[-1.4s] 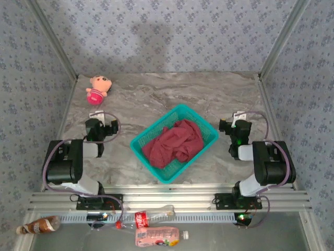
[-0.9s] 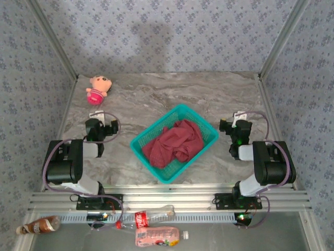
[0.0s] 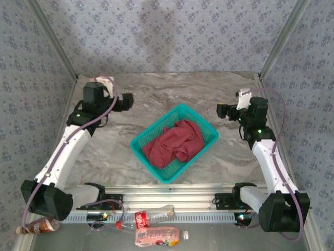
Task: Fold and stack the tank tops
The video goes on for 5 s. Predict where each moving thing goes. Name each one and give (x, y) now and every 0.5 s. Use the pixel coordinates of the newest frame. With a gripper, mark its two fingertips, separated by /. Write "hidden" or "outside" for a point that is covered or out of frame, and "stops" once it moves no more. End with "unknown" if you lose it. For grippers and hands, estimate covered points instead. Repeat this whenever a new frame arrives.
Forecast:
teal plastic basket: (174, 143) (174, 139) (174, 135) (180, 122) (197, 95) (205, 83) (207, 80) stops
dark red tank top: (178, 140) (176, 135) (174, 130) (169, 125) (158, 121) (160, 126) (172, 136) (170, 133) (171, 132) (158, 127) (145, 122)
dark red crumpled garment: (170, 146) (170, 142) (170, 138) (177, 125) (194, 98) (202, 85) (204, 82) stops
robot's left gripper: (110, 96)/(130, 96) (159, 136)/(173, 140) (170, 137)/(170, 137) (163, 92)/(163, 92) (133, 106)/(133, 106) (167, 129)/(167, 129) (165, 127)/(178, 127) (164, 148)/(173, 148) (170, 148)/(170, 148) (154, 67)/(154, 67) (127, 127)/(127, 127)
robot's right gripper: (220, 104)/(239, 102) (204, 128)/(219, 125) (203, 129)/(209, 127) (216, 117)/(218, 117) (233, 95)/(235, 96) (234, 84)/(241, 86) (218, 92)/(230, 93) (190, 138)/(200, 136) (191, 138)/(193, 137) (200, 75)/(202, 74) (182, 133)/(184, 132)

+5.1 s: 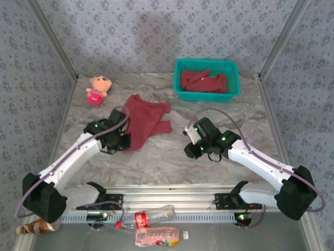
dark red tank top: (142, 121) (140, 123) (138, 125) (136, 121) (134, 90) (135, 75) (148, 116) (160, 136) (166, 139) stops
robot's left gripper: (125, 145)/(125, 145) (113, 152)/(113, 152) (111, 152)/(111, 152) (107, 139)/(107, 139) (82, 74)/(82, 74) (83, 57)/(83, 57) (117, 159)/(117, 159) (134, 173)/(142, 172) (137, 125)/(146, 124) (137, 148)/(146, 147) (137, 153)/(149, 150)
robot's right gripper: (186, 151)/(189, 149) (159, 112)/(168, 108) (150, 113)/(156, 110) (161, 108)/(161, 108) (171, 53)/(171, 53) (171, 39)/(171, 39) (191, 131)/(191, 131) (207, 141)/(212, 141) (187, 139)/(196, 139) (191, 131)/(200, 130) (189, 118)/(198, 115)

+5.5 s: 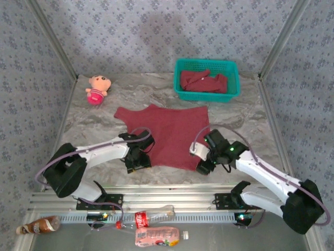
dark red tank top: (166, 138) (166, 138) (166, 136) (164, 133) (162, 134) (159, 140) (159, 138) stops
robot's left gripper: (136, 171)/(146, 168) (140, 169)/(146, 167) (143, 160)/(143, 160) (147, 138)/(147, 138) (143, 142)/(144, 141) (138, 165)/(138, 165) (142, 154)/(143, 154) (143, 151)/(145, 150) (136, 145)/(145, 143) (112, 167)/(124, 163) (103, 158)/(115, 154)
robot's right gripper: (197, 167)/(202, 157) (197, 171)/(198, 166) (199, 167)/(199, 166) (198, 147)/(199, 145) (197, 143)/(197, 142) (198, 167)/(198, 166) (197, 159)/(198, 158) (197, 156)/(198, 154) (200, 149)/(202, 144) (196, 148)/(201, 139) (188, 156)/(194, 146)

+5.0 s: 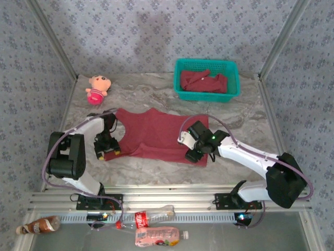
robot's left gripper: (104, 158)/(115, 154) (102, 160)/(113, 156) (107, 161)/(111, 159) (108, 149)/(109, 149) (112, 138)/(112, 138) (111, 134)/(118, 130) (108, 131)/(118, 127) (116, 143)/(124, 140) (109, 149)/(121, 145) (139, 114)/(149, 112) (146, 115)/(151, 113)
robot's right gripper: (188, 156)/(194, 146) (190, 158)/(196, 149) (188, 160)/(194, 150) (188, 161)/(193, 151) (192, 158)/(199, 149) (199, 155)/(206, 147) (201, 151)/(208, 143) (201, 156)/(207, 148) (201, 157)/(208, 148) (201, 122)/(211, 119) (197, 115)/(206, 114)

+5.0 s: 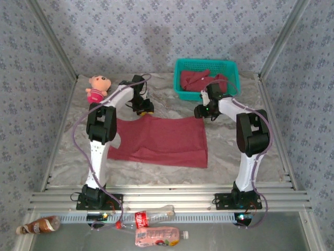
dark red tank top: (158, 141) (158, 141) (158, 141) (158, 144) (159, 147) stops
robot's left gripper: (146, 115)/(151, 113) (150, 115)/(150, 115) (148, 116)/(148, 116) (144, 118)/(144, 118) (143, 135)/(143, 135) (137, 135)/(144, 134) (112, 119)/(121, 118) (112, 118)/(118, 118) (116, 119)/(120, 119) (114, 117)/(114, 117) (113, 131)/(114, 131)
robot's right gripper: (197, 115)/(206, 114) (198, 117)/(203, 117) (199, 115)/(200, 115) (202, 118)/(202, 118) (203, 134)/(203, 134) (208, 138)/(213, 137) (193, 137)/(199, 136) (195, 139)/(200, 138) stops

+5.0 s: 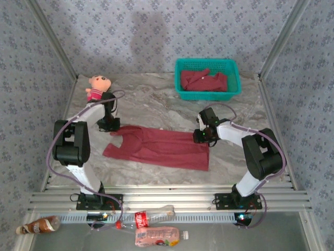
dark red tank top: (159, 148) (159, 149) (159, 149) (159, 148) (159, 142) (156, 134) (156, 134) (156, 134) (156, 132) (157, 131) (158, 129)
robot's left gripper: (113, 131)/(114, 131) (106, 131)/(109, 131) (103, 130)/(113, 132) (129, 146)/(139, 144) (131, 136)/(139, 134) (136, 110)/(145, 111) (133, 113)/(144, 113) (141, 170)/(152, 166) (148, 174)/(152, 172) (157, 171)/(157, 171) (156, 156)/(156, 156)
robot's right gripper: (196, 139)/(201, 139) (197, 140)/(202, 140) (198, 140)/(204, 140) (192, 136)/(197, 136) (188, 147)/(194, 146) (174, 156)/(179, 154) (181, 149)/(189, 144) (180, 157)/(187, 153) (182, 157)/(186, 155) (186, 161)/(186, 161) (184, 151)/(184, 151)

